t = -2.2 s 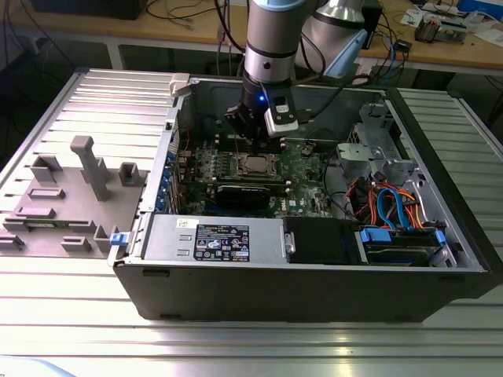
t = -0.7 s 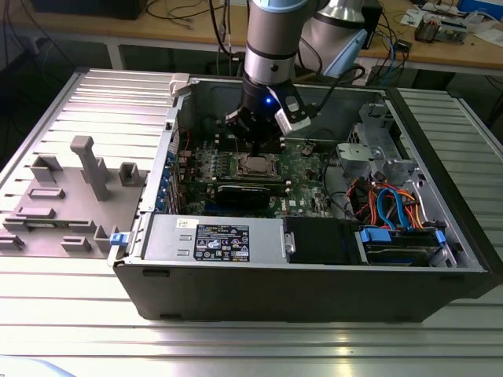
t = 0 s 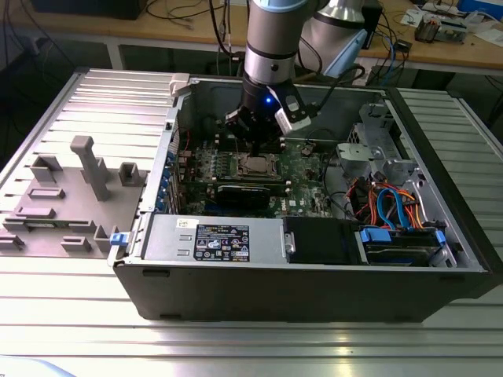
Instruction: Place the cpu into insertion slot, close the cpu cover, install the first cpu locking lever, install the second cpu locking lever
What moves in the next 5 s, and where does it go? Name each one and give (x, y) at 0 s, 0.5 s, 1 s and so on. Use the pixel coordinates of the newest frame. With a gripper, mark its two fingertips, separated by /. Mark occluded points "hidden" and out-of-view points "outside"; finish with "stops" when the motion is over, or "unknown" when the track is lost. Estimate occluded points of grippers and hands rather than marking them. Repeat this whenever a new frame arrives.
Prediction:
gripper: (254, 155)/(254, 155) (254, 153)/(254, 153) (255, 153)/(254, 153) (248, 152)/(248, 152) (248, 149)/(248, 149) (247, 146)/(247, 146) (239, 145)/(239, 145) (232, 144)/(231, 144) stops

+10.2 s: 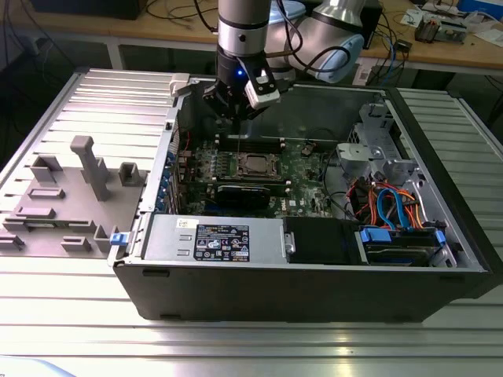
metal cpu locking lever: (239, 144) (245, 146) (252, 147) stops
gripper: (235, 133)/(235, 132) (239, 133)/(239, 133) (240, 133)/(239, 133) (240, 131)/(239, 131) (240, 132)/(239, 132) (240, 133)/(240, 133) (243, 135)/(242, 135) (245, 136)/(245, 136) (248, 138)/(247, 138) (250, 140)/(250, 140) (252, 140)/(252, 140)

